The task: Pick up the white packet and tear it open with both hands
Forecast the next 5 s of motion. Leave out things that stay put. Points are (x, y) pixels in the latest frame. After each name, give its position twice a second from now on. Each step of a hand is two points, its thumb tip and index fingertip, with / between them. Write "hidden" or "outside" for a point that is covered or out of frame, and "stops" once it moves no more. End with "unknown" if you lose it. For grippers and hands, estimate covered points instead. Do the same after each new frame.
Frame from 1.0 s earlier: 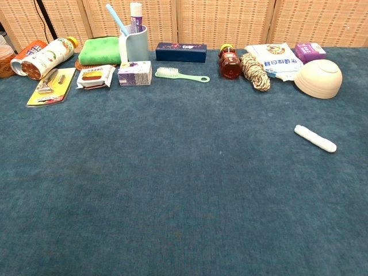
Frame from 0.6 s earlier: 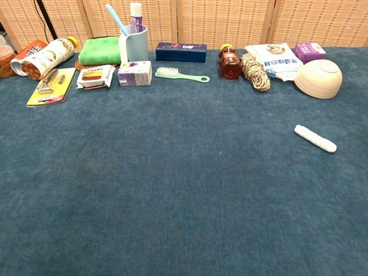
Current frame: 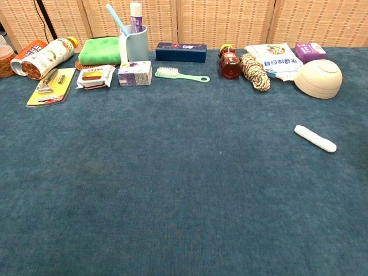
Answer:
white stick-shaped packet: (316, 139) (316, 139) (316, 139) (316, 139) (315, 138) (315, 138) (316, 138) (315, 136) (306, 127) (287, 124) (260, 126)
right robot hand: outside (347, 129)/(340, 106) (334, 140)/(328, 120) (330, 147)/(325, 128) (325, 150)/(323, 133) (323, 150)/(323, 136) (325, 149)/(325, 138) (324, 147)/(324, 136) (316, 138)/(316, 128) (298, 136)/(297, 125) (271, 138)/(270, 128)

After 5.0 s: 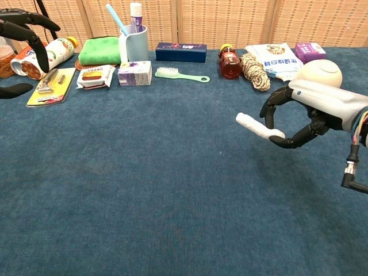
white stick-shaped packet: (260, 126) (244, 119) (224, 118) (209, 116) (205, 116) (204, 117) (204, 117) (206, 118) (206, 119) (205, 116) (199, 103)
left robot hand: (31, 87)/(46, 71) (89, 94)/(101, 79) (122, 101)/(134, 87) (151, 109)/(164, 94) (174, 111)/(188, 96) (184, 114)/(196, 101) (187, 116)/(196, 104) (189, 117)/(195, 107) (188, 118)/(193, 108) (185, 114)/(188, 105) (171, 99)/(172, 90)
right robot hand: (271, 138)/(270, 128) (254, 131)/(254, 120) (234, 130)/(234, 119) (220, 128)/(220, 118) (215, 129)/(216, 118) (214, 129)/(215, 119) (215, 129)/(215, 119) (217, 129)/(217, 119) (219, 128)/(220, 119) (222, 125)/(223, 116) (237, 114)/(237, 106)

